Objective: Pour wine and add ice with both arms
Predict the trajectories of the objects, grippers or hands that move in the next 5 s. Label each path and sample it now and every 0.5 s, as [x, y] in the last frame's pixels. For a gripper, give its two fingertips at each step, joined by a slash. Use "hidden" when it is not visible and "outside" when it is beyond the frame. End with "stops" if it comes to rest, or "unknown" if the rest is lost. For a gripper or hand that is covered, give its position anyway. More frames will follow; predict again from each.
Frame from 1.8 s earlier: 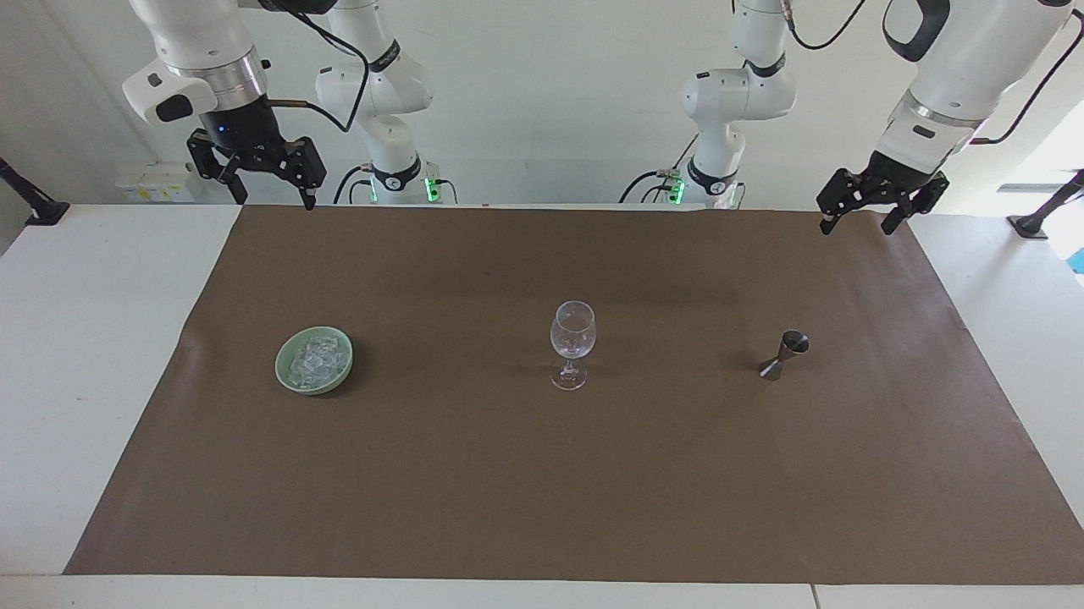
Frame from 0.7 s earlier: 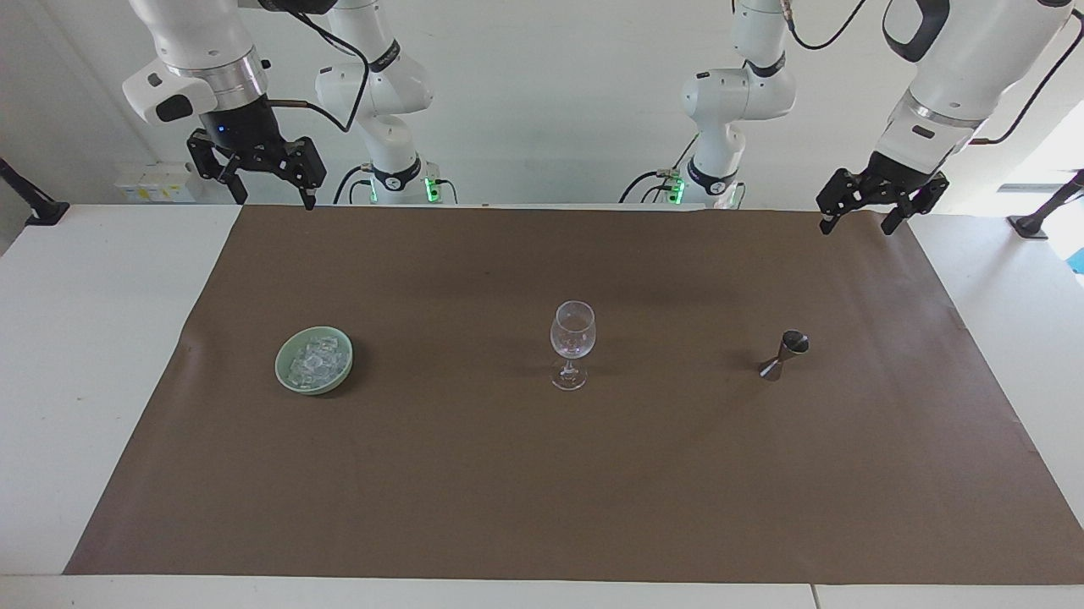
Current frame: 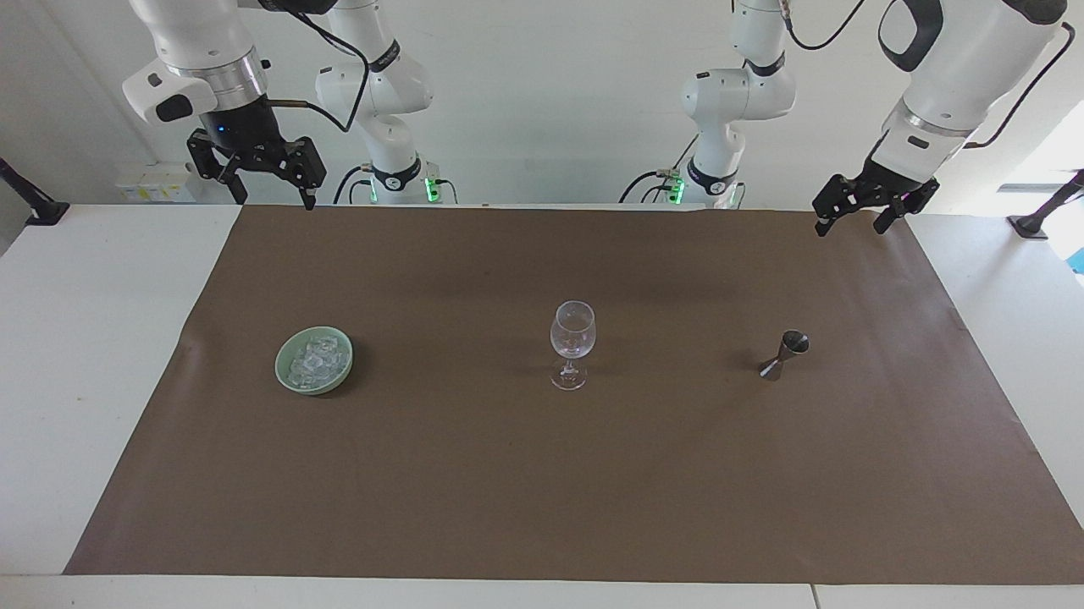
robot's left gripper: [822, 231]/[877, 228] [822, 238]/[858, 221] [841, 268]/[847, 232] [858, 296]/[842, 255] [865, 317]/[835, 278] [858, 331]/[823, 293] [845, 342]/[809, 307] [835, 352]/[795, 320] [817, 363]/[775, 334] [800, 368]/[758, 340] [794, 369]/[757, 344]

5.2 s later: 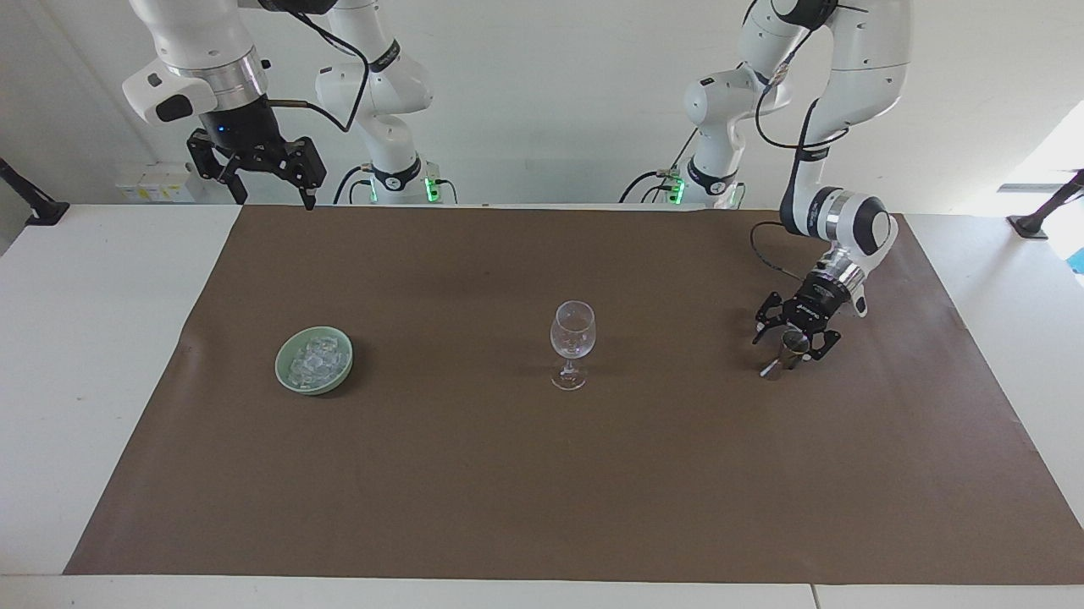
metal jigger: [784, 355] [783, 354] [778, 349] [788, 357] [771, 360] [746, 351] [677, 330] [635, 320] [617, 329] [611, 330] [607, 329]
robot's left gripper: [789, 368]/[759, 348] [778, 364]/[768, 357] [780, 365]/[770, 358] [788, 373]/[777, 366] [767, 374]/[756, 367] [729, 361]/[718, 354] [681, 346]/[670, 339] [639, 335]/[629, 328] [619, 347]/[610, 340] [613, 346]/[605, 340] [607, 344]/[600, 338]

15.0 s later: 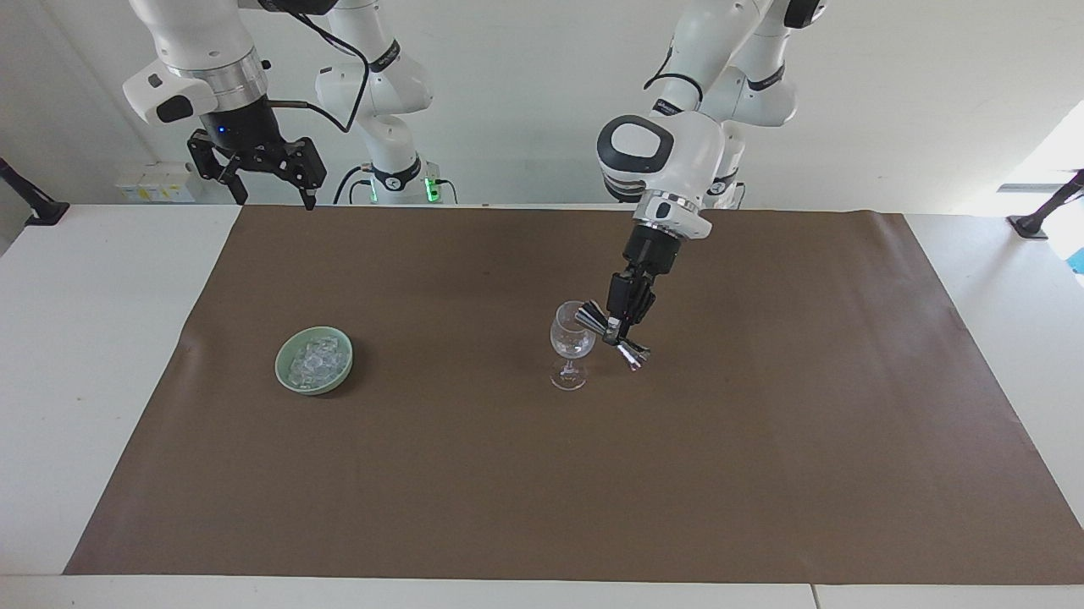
metal jigger: [611, 337] [614, 337] [622, 340] [636, 341] [661, 341] [724, 343] [773, 339] [797, 350] [794, 356] stops
robot's left gripper: [611, 345]/[615, 347] [612, 347]/[616, 349] [622, 352]/[625, 352] [639, 354]/[636, 353] [680, 360]/[670, 356] [730, 356]/[718, 350] [778, 353]/[766, 346] [798, 367]/[788, 360] [793, 373]/[783, 366] stops
robot's right gripper: [245, 200]/[309, 205] [245, 200]/[309, 205] [245, 200]/[309, 205] [245, 200]/[309, 205] [244, 200]/[308, 205] [241, 200]/[304, 206] [242, 239]/[300, 245] [261, 284]/[314, 290] [273, 309]/[318, 314] [286, 337]/[322, 342] [294, 356]/[326, 361]

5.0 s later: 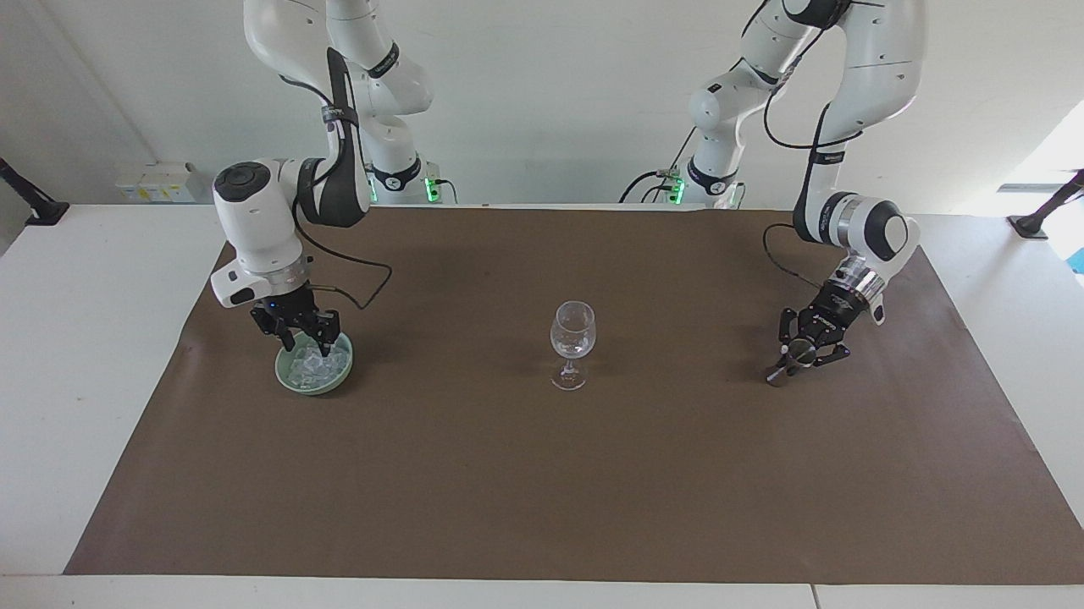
clear ice cube: [312, 362] [312, 362] [305, 361] [331, 345] [440, 328] [512, 313] [565, 317] [571, 339] stops
robot's left gripper: [791, 376]/[781, 369] [798, 380]/[773, 362] [811, 374]/[774, 343] [835, 362]/[804, 330] [867, 337]/[845, 308] [901, 318]/[896, 295] [921, 285]/[940, 270] [883, 260]/[925, 251] [854, 233]/[907, 231] [835, 222]/[892, 223] [832, 201]/[889, 203]
robot's right gripper: [295, 356]/[326, 361] [302, 361]/[323, 364] [299, 360]/[311, 363] [355, 338]/[368, 340] [496, 312]/[508, 313] [543, 300]/[556, 300] [559, 305]/[572, 305] [551, 304]/[580, 304] [502, 299]/[548, 303] [366, 243]/[416, 255] [290, 227]/[344, 237]

